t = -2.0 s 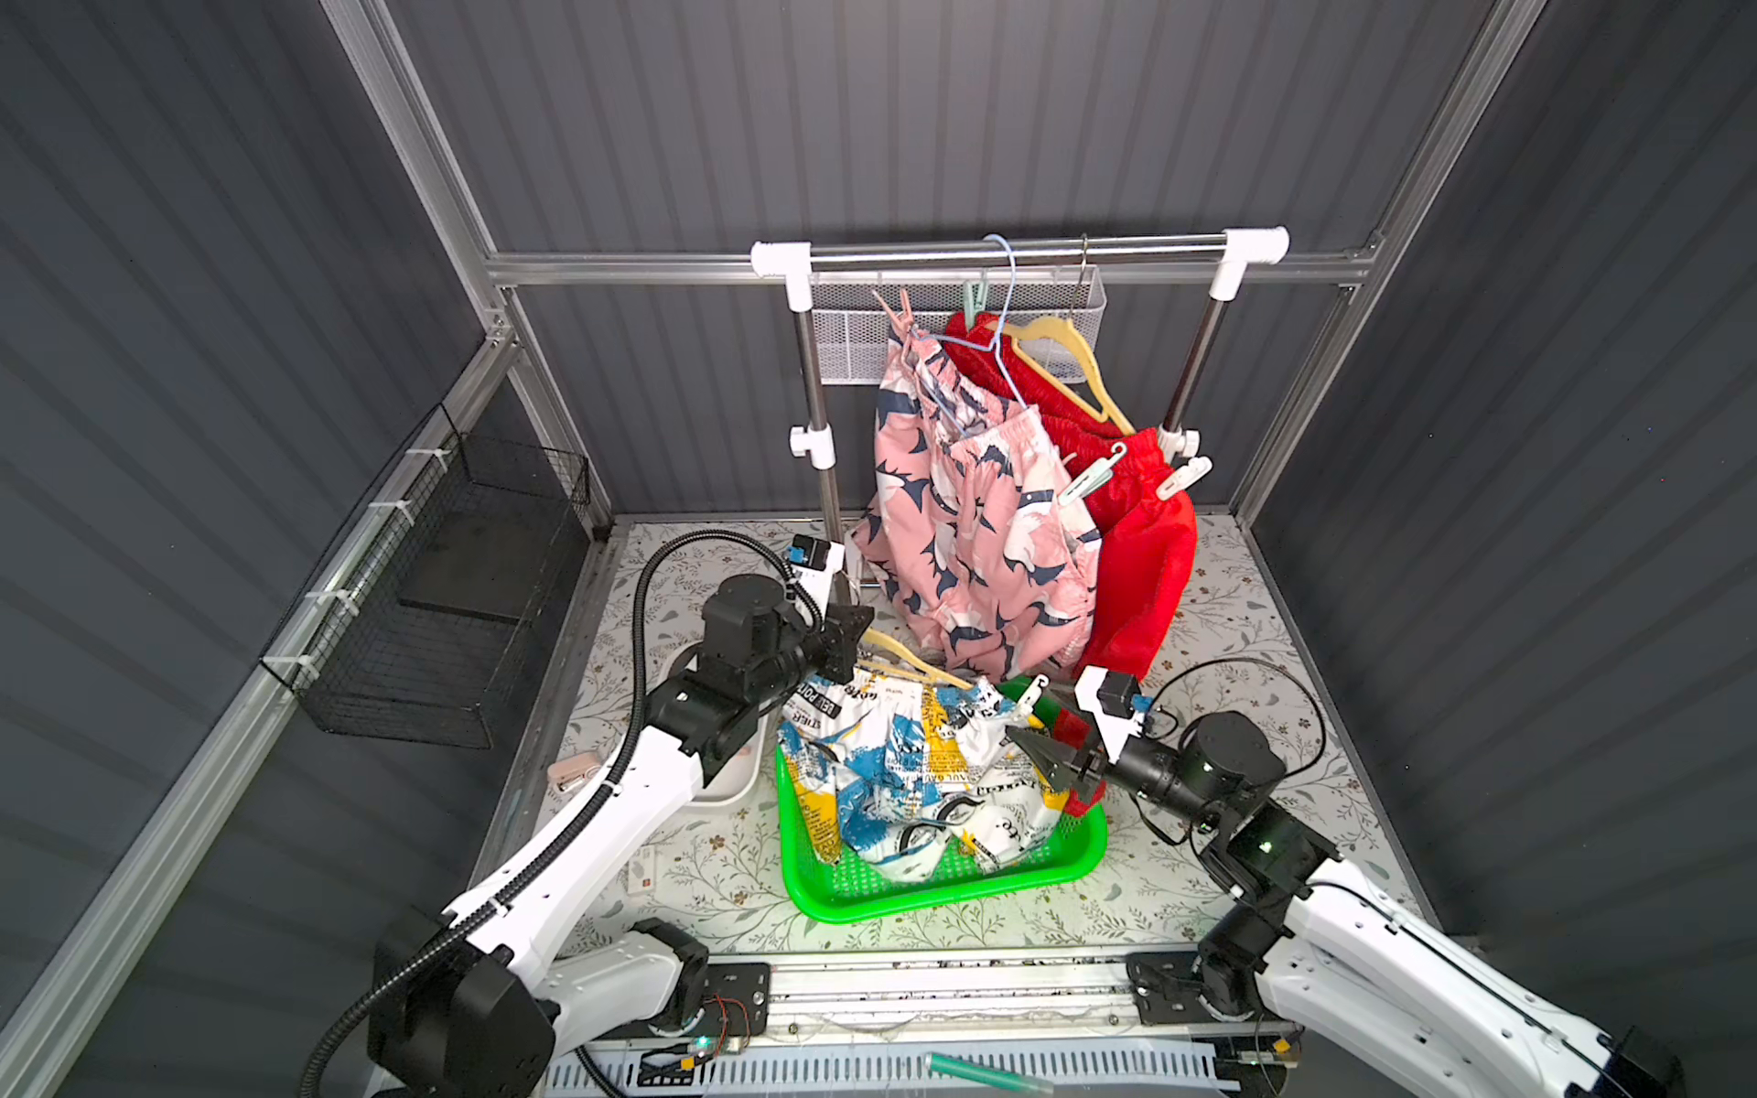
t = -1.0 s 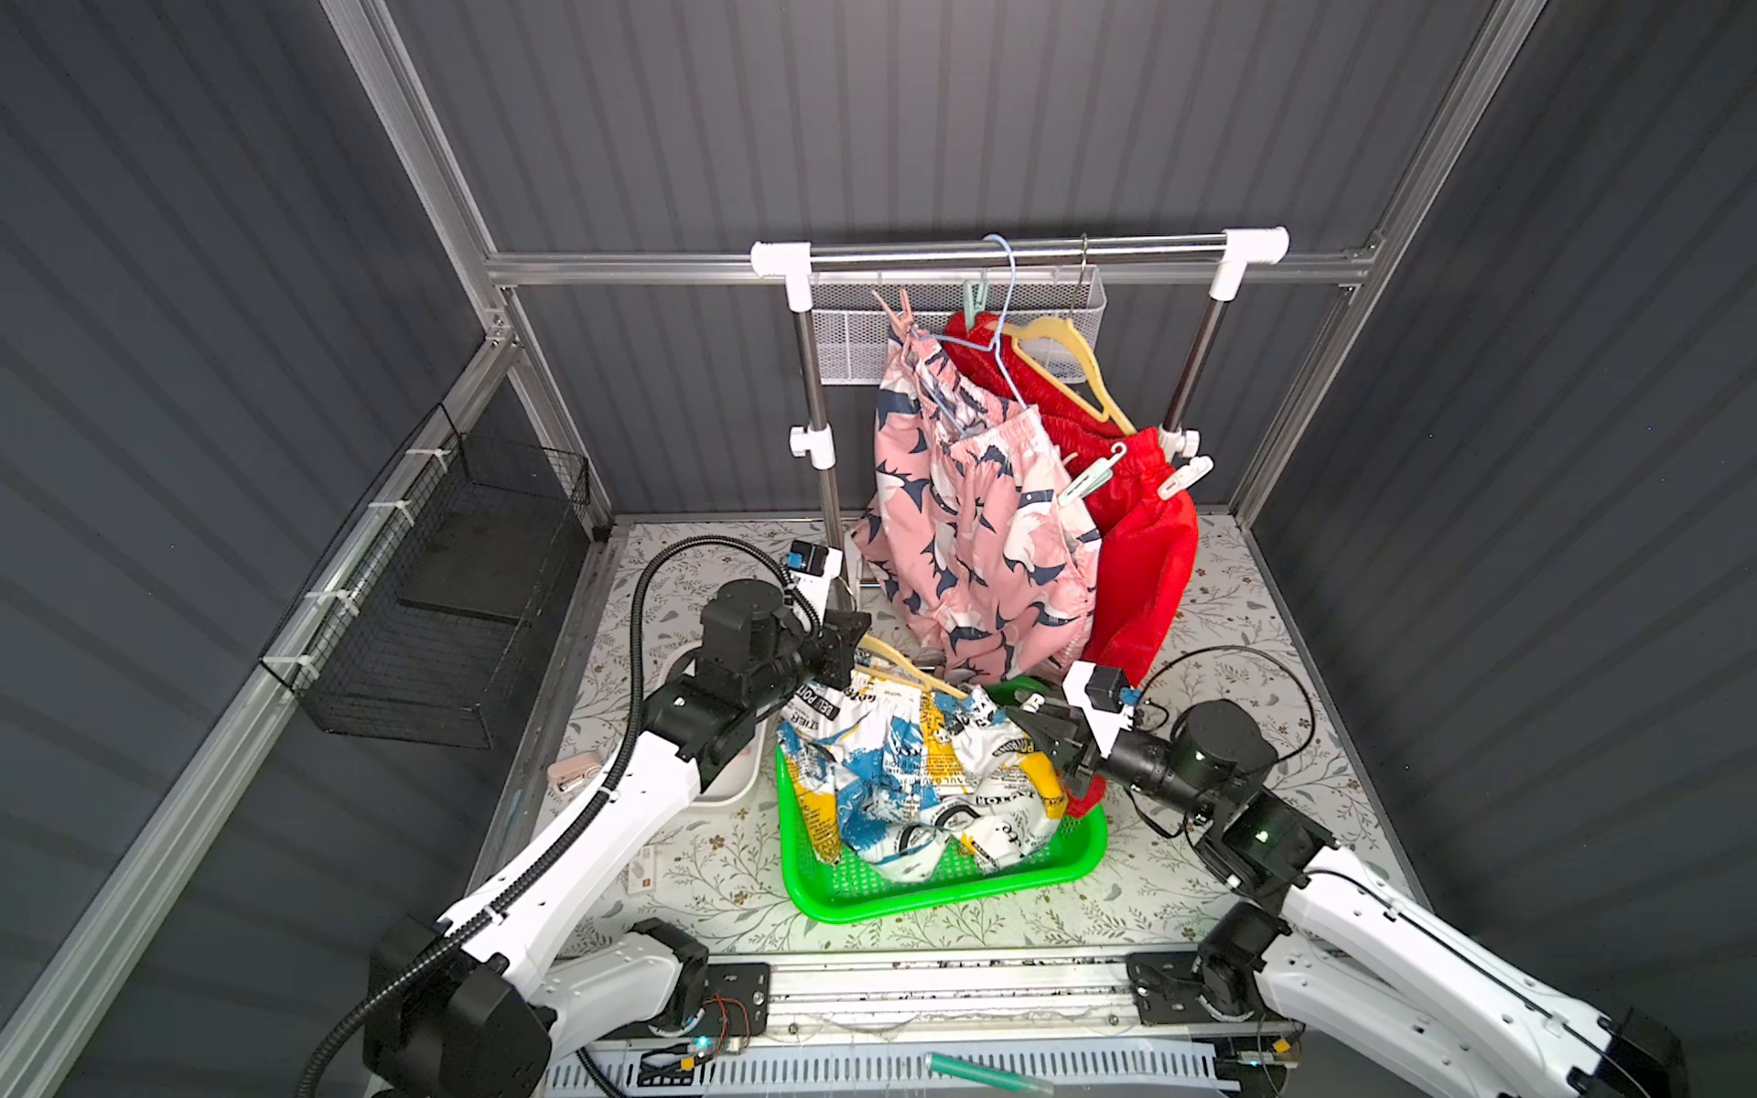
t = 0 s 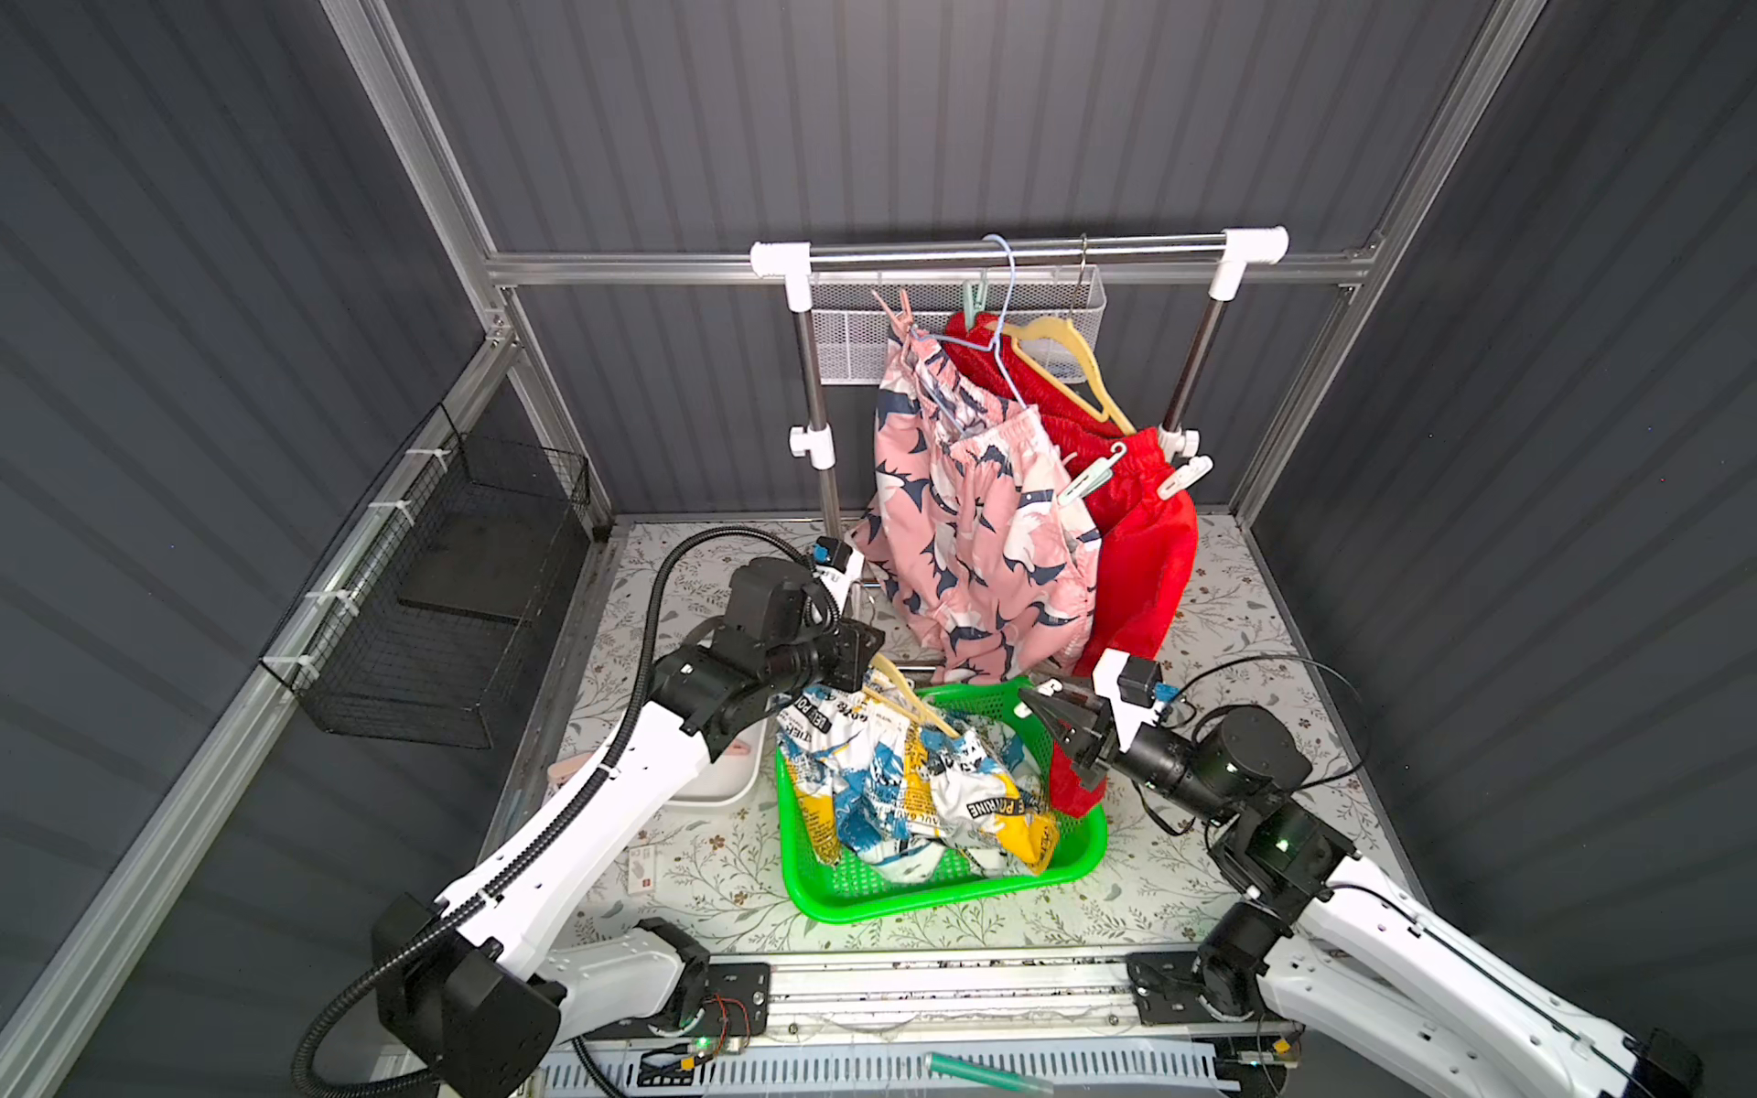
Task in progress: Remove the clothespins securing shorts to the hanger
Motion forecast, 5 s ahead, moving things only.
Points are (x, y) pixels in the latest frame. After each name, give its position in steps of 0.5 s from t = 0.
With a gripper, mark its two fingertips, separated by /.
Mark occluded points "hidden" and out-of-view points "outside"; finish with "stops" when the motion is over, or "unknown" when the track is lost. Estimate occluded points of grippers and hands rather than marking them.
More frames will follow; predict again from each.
white clothespin: (1035, 700) (1024, 708) (951, 714) (863, 715) (791, 694) (746, 685) (732, 687) (725, 684) (725, 684) (720, 720) (723, 726)
robot's left gripper: (873, 636)/(885, 639) (848, 648)/(895, 660) (757, 668)/(829, 671) (675, 691)/(743, 669) (633, 702)/(695, 663) (624, 708)/(686, 667) (603, 722)/(666, 677) stops
robot's right gripper: (1021, 688)/(1028, 677) (1010, 697)/(1016, 685) (946, 718)/(952, 706) (846, 723)/(852, 711) (770, 691)/(778, 682) (733, 680)/(743, 673) (717, 682)/(729, 676) (712, 671)/(730, 664) (712, 670)/(737, 661) (711, 676)/(742, 664) (744, 654)/(777, 641)

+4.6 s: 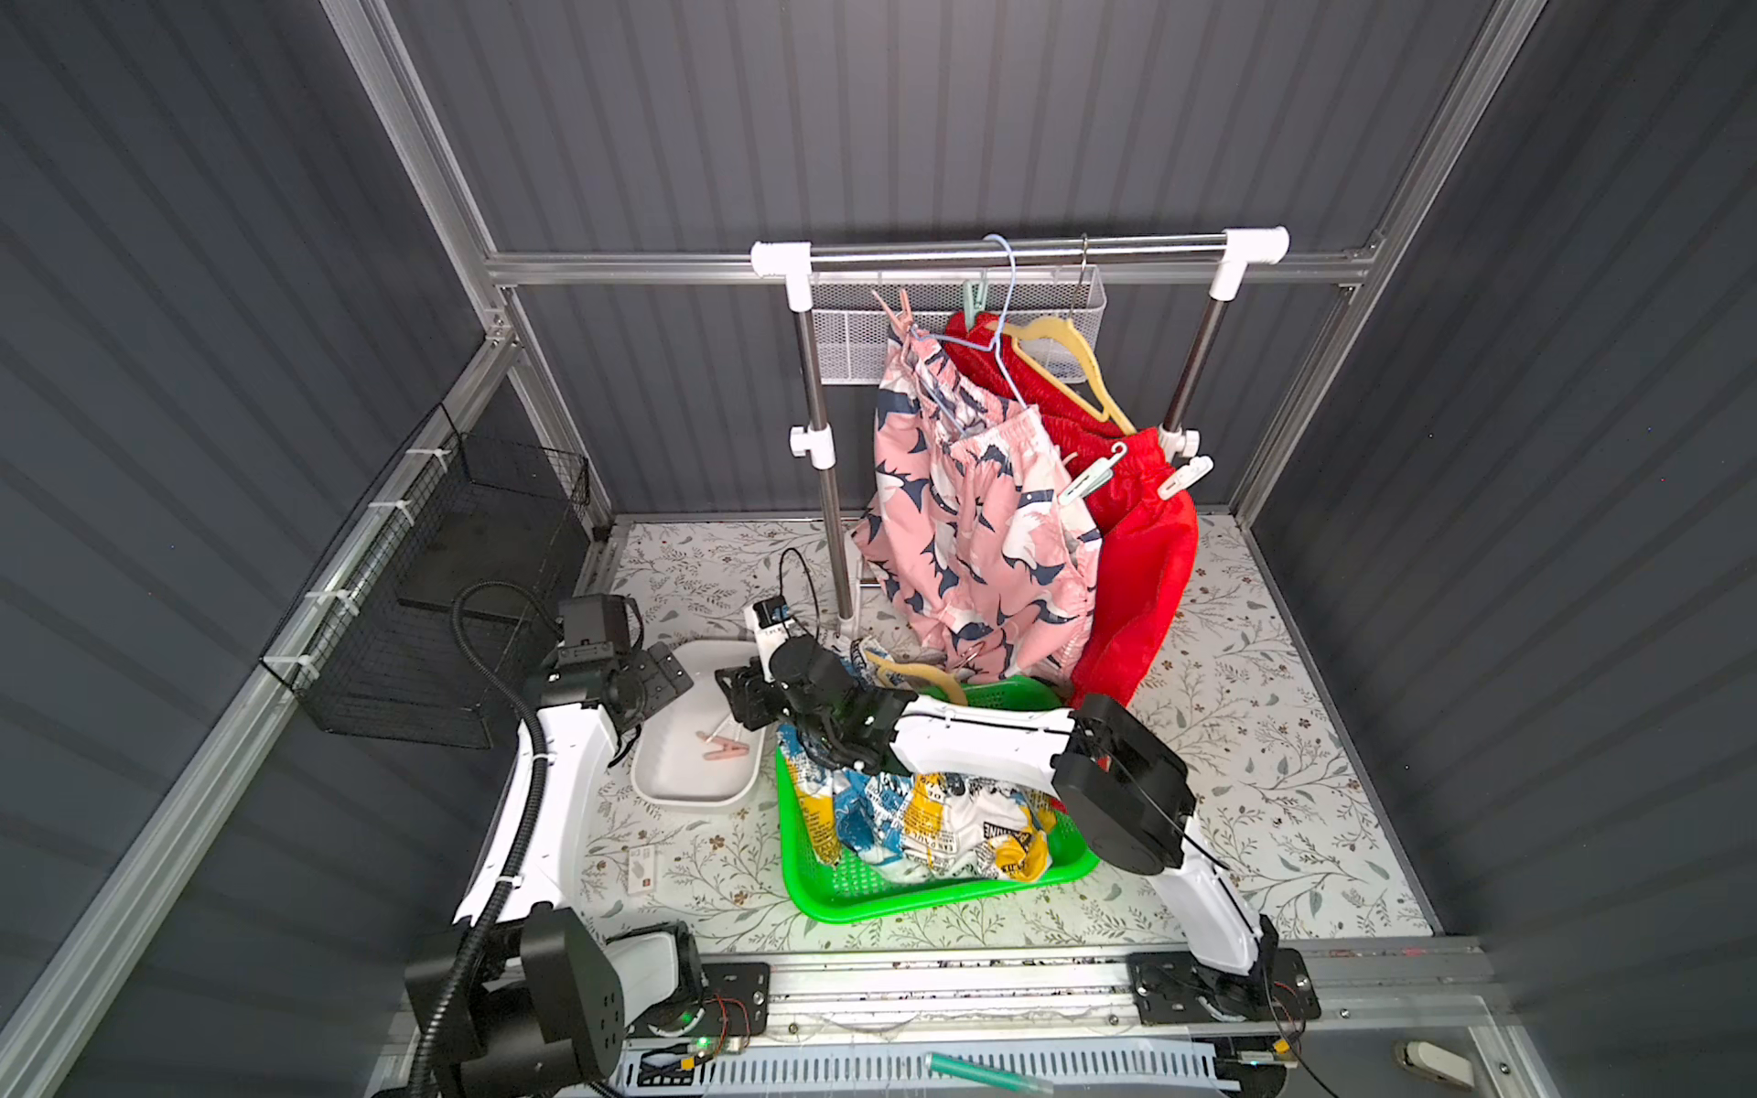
robot's left gripper: (603, 724)/(666, 679) (612, 718)/(674, 674) (660, 708)/(725, 674) (694, 702)/(761, 678) (743, 698)/(809, 690) stops
robot's right gripper: (716, 674)/(747, 662) (759, 658)/(793, 645) (891, 677)/(924, 672) (964, 700)/(992, 701) (951, 714)/(974, 711) (952, 723)/(971, 721) (942, 729)/(959, 726) (938, 723)/(957, 721) (936, 719)/(950, 716) (930, 723)/(940, 719) (924, 725)/(931, 722)

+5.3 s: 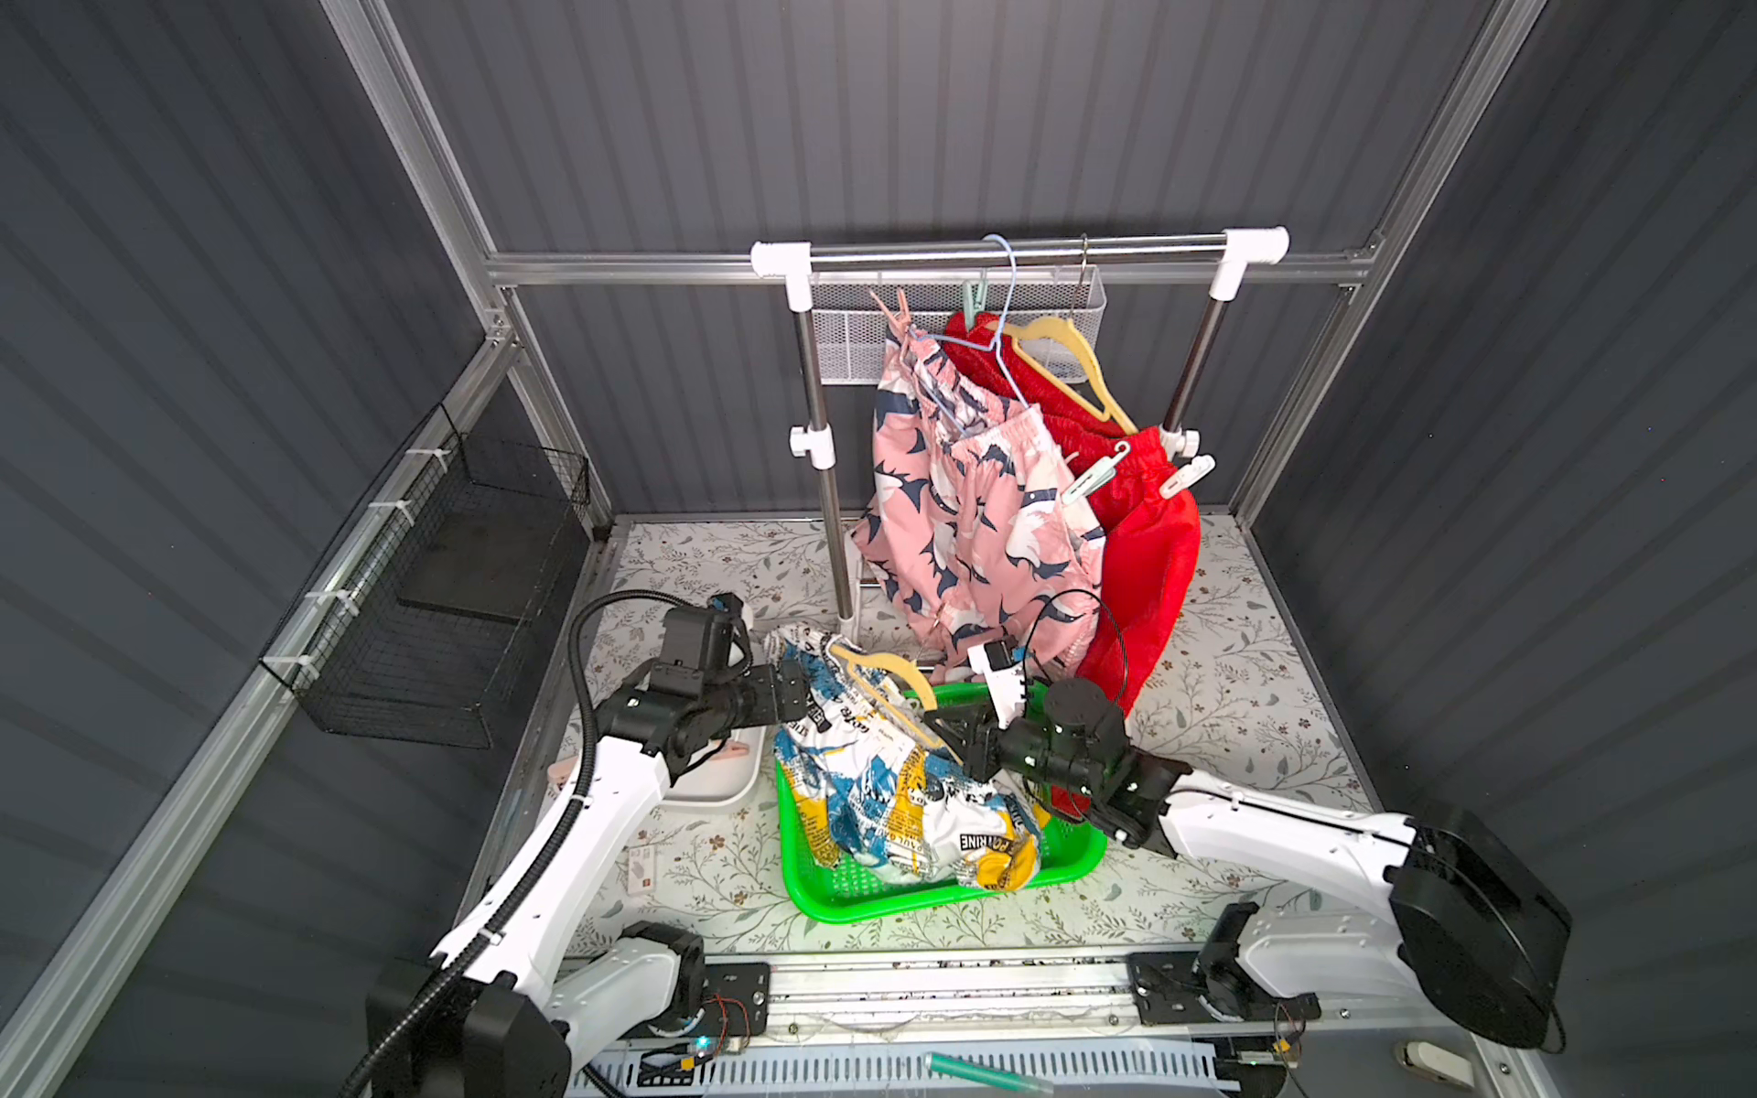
blue, white and yellow printed shorts: (889, 771) (900, 769) (913, 770) (918, 778) stops
wooden hanger: (898, 700) (909, 694) (918, 696) (923, 703) (926, 707) (927, 715) (928, 720) (930, 724) (934, 729) stops
robot's left gripper: (740, 692)/(807, 684) (729, 657)/(797, 651) (751, 640)/(812, 644) (787, 642)/(844, 658) (805, 647)/(852, 661) (811, 650)/(852, 662) (821, 661)/(854, 673) (836, 655)/(839, 656) (833, 642)/(833, 642) (813, 632)/(813, 632) (801, 626)/(801, 626)
robot's right gripper: (928, 715)/(929, 714) (941, 711)/(942, 709) (953, 716)/(955, 714) (951, 717)/(952, 715) (952, 718)/(954, 716) (951, 730)/(953, 728) (951, 733)/(952, 731) (947, 738)/(949, 736) (954, 742)/(955, 740) (975, 756)/(977, 753) (992, 765)/(994, 763)

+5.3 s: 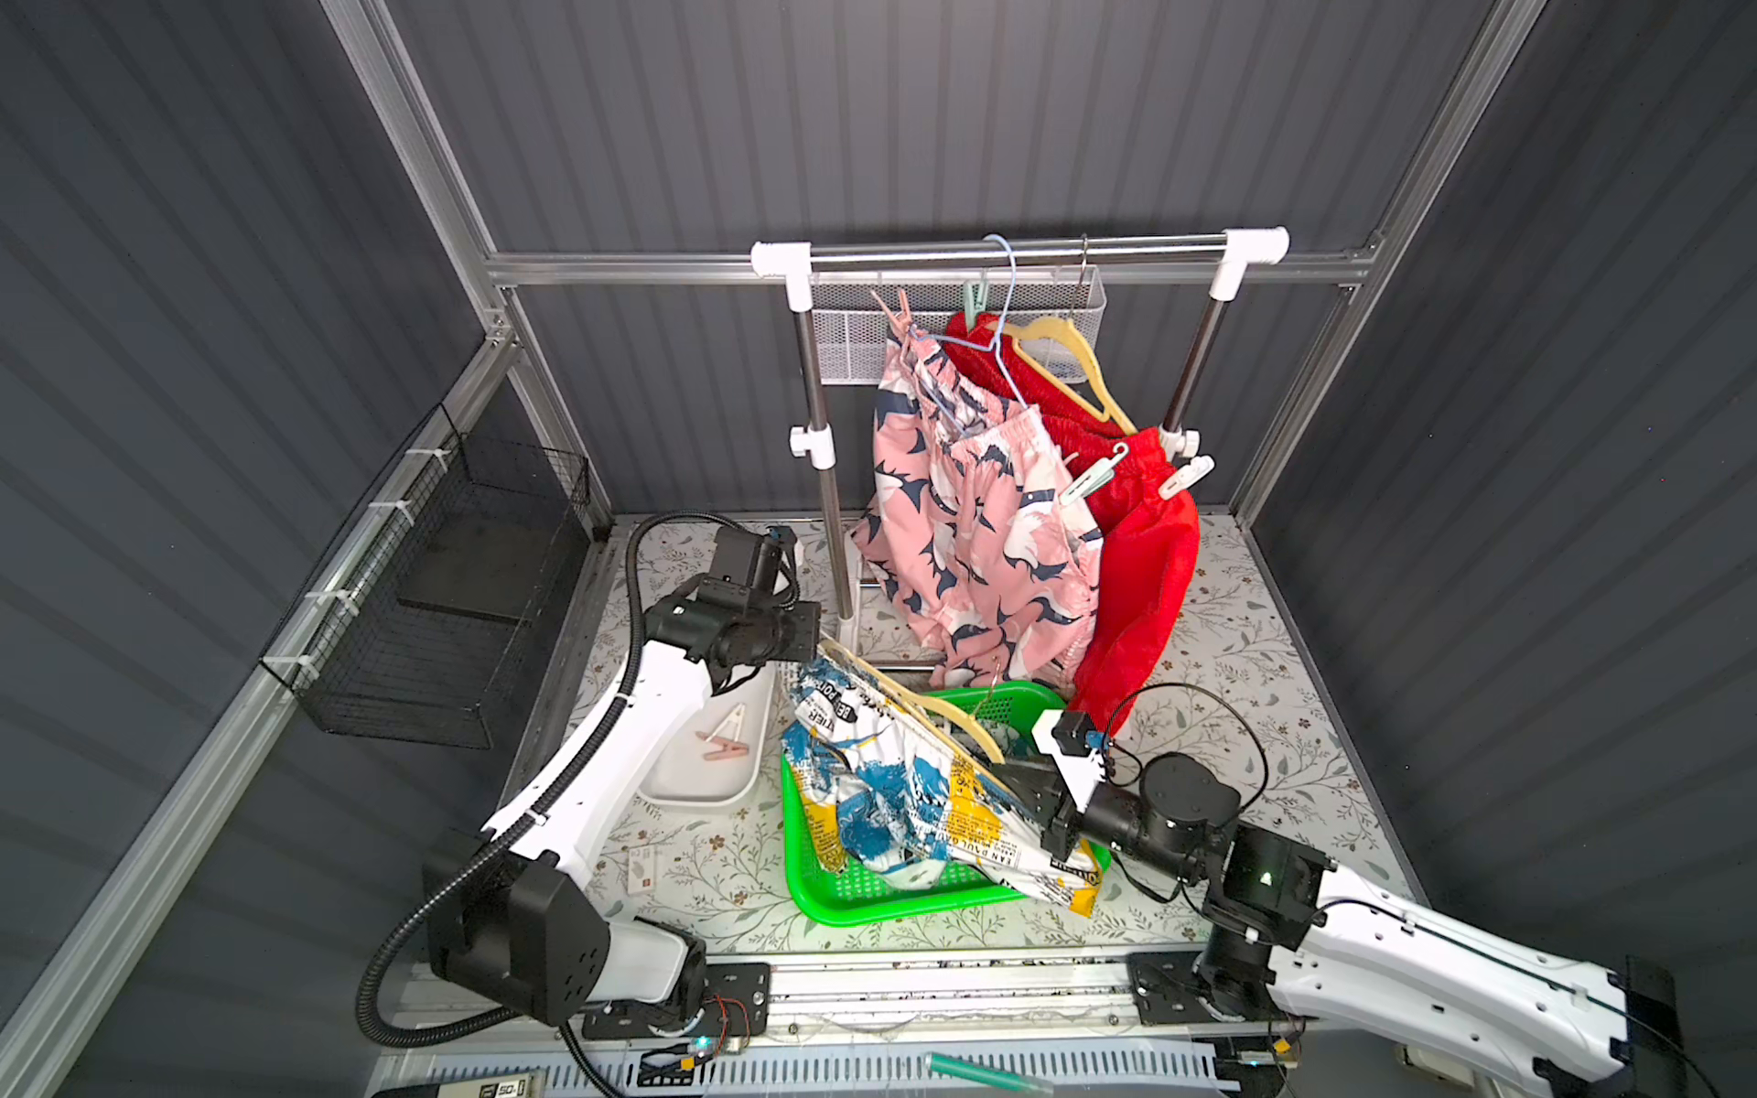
wooden hanger: (950, 738) (953, 730) (931, 699) (909, 667) (869, 631) (856, 605) (881, 595) (906, 584) (934, 646) (955, 702) (967, 722)
robot's left gripper: (802, 627)/(803, 627) (800, 628)/(800, 628) (799, 633)/(799, 633) (801, 648)/(801, 648) (828, 677)/(828, 677) (861, 707)/(861, 707) (917, 749)/(917, 749) (920, 771)/(932, 774) (895, 756)/(950, 767) (875, 725)/(931, 733) (872, 642)/(933, 651)
robot's right gripper: (994, 766)/(995, 764) (1003, 763)/(1004, 761) (995, 745)/(997, 743) (962, 704)/(963, 702) (918, 654)/(919, 653) (878, 591)/(881, 590) (882, 559)/(883, 557) (956, 586)/(958, 584) (986, 672)/(987, 670) (990, 701)/(992, 700) (979, 719)/(981, 717)

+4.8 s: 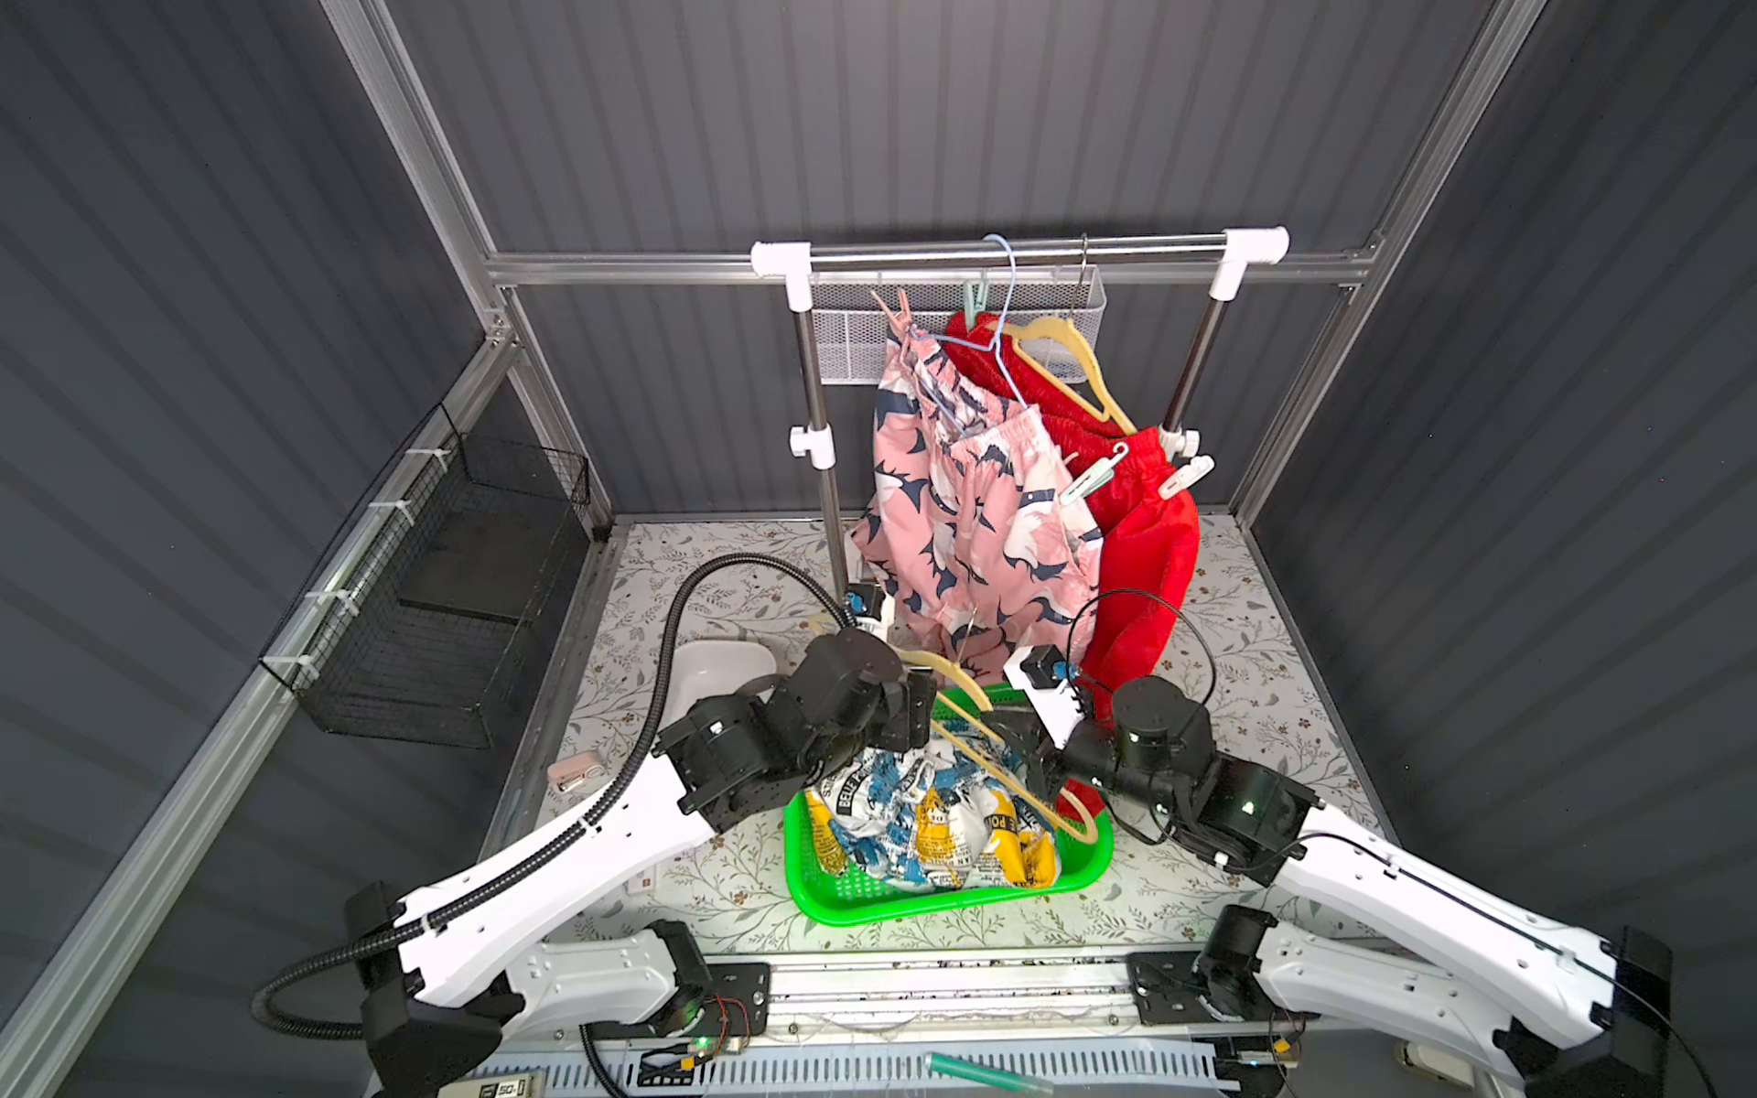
wooden hanger: (961, 716) (975, 727) (975, 736) (973, 738) (964, 738) (959, 732) (947, 718) (938, 704) (931, 693) (922, 685) (916, 680)
robot's left gripper: (877, 677)/(934, 685) (865, 635)/(927, 643) (871, 631)/(933, 642) (847, 628)/(905, 638) (820, 609)/(879, 613) (798, 601)/(860, 603) (780, 599)/(838, 584) (805, 608)/(836, 576) (834, 604)/(846, 574) (823, 590)/(825, 573) (820, 582)/(820, 573)
robot's right gripper: (984, 713)/(985, 711) (972, 716)/(974, 714) (962, 715)/(964, 713) (959, 715)/(961, 713) (949, 718)/(950, 716) (951, 717)/(952, 715) (964, 708)/(966, 705) (964, 696)/(965, 693) (955, 688)/(957, 686) (948, 681)/(949, 679) (939, 678)/(941, 676)

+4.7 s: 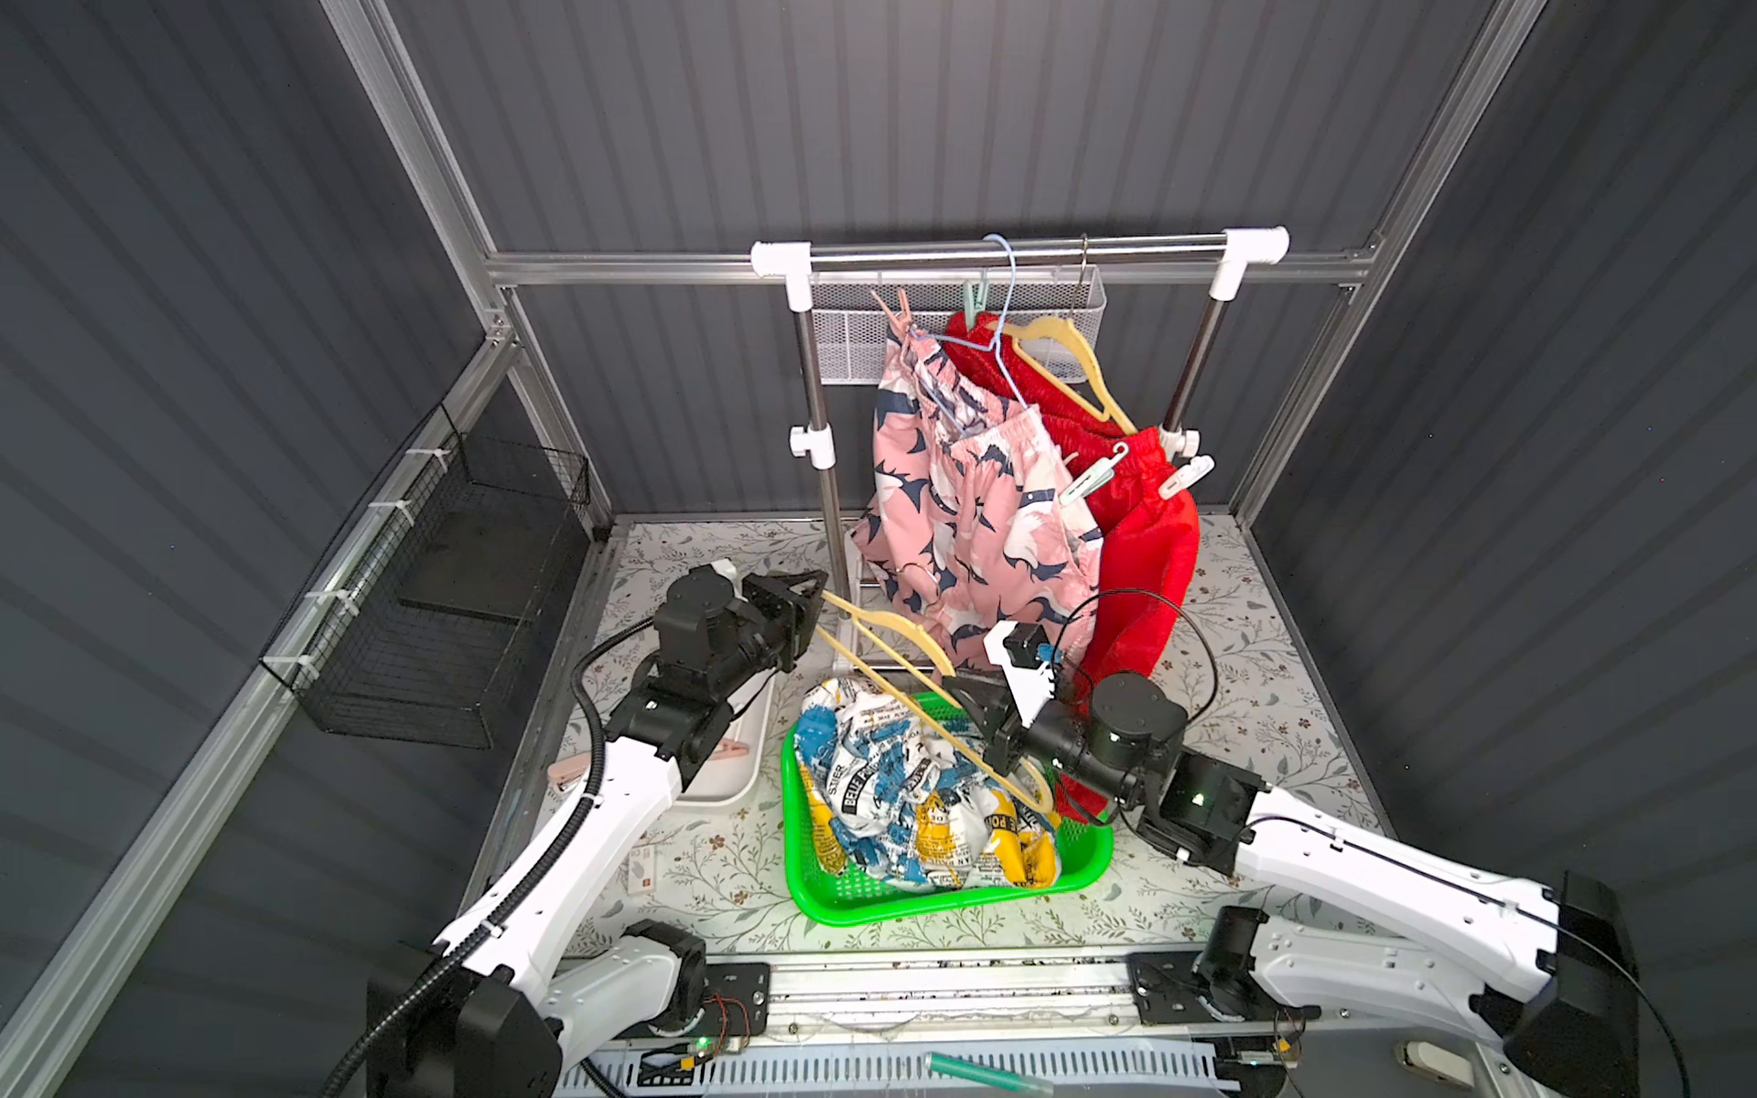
wooden hanger: (917, 681) (915, 680) (912, 678) (917, 677) (932, 656) (957, 609) (982, 561) (986, 496) (967, 423) (944, 387) (888, 388)
robot's left gripper: (821, 587)/(822, 574) (818, 580)/(818, 573) (809, 578)/(809, 572) (815, 568)/(815, 562) (818, 565)/(818, 558) (801, 564)/(821, 506) (754, 589)/(814, 556) (741, 621)/(813, 616) (743, 654)/(814, 665) stops
robot's right gripper: (945, 678)/(947, 676) (935, 680)/(936, 678) (940, 701)/(955, 683) (988, 718)/(999, 704) (994, 726)/(995, 725) (1038, 703)/(1039, 702) (1086, 663)/(1088, 662) (1069, 553)/(1070, 552) (1051, 481)/(1053, 479) (1033, 450)/(1035, 449) (958, 439)/(959, 438)

